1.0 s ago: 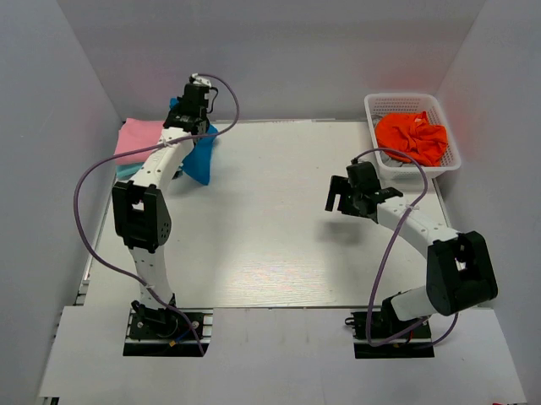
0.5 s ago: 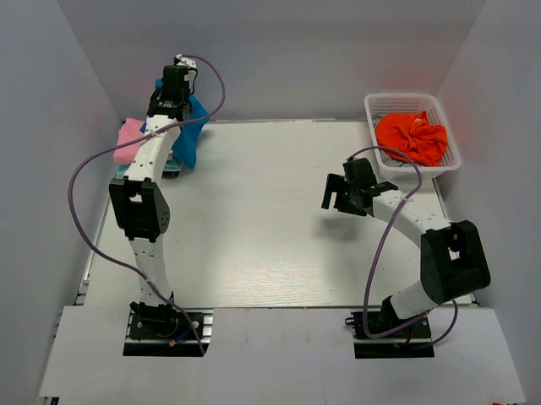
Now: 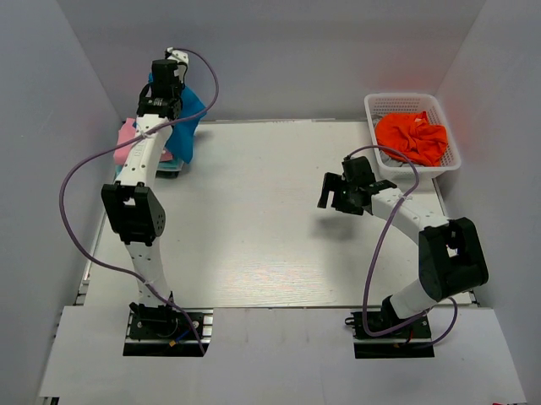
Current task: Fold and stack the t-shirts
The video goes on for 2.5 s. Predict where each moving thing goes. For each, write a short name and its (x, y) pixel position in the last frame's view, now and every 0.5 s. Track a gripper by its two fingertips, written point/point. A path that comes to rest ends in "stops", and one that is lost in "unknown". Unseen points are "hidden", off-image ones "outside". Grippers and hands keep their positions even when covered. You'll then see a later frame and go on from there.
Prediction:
folded blue t-shirt: (172, 117) (161, 111) (152, 127) (143, 138) stops
robot's left gripper: (159, 99)/(159, 99) (149, 88)/(149, 88) (138, 105)/(138, 105) (108, 114)/(135, 118) (139, 113)/(166, 112) (231, 183)/(254, 187)
robot's right gripper: (319, 205)/(343, 210) (319, 205)/(343, 209) (318, 201)/(341, 206) (317, 201)/(341, 205) (325, 206)/(349, 211) (333, 225)/(357, 231)

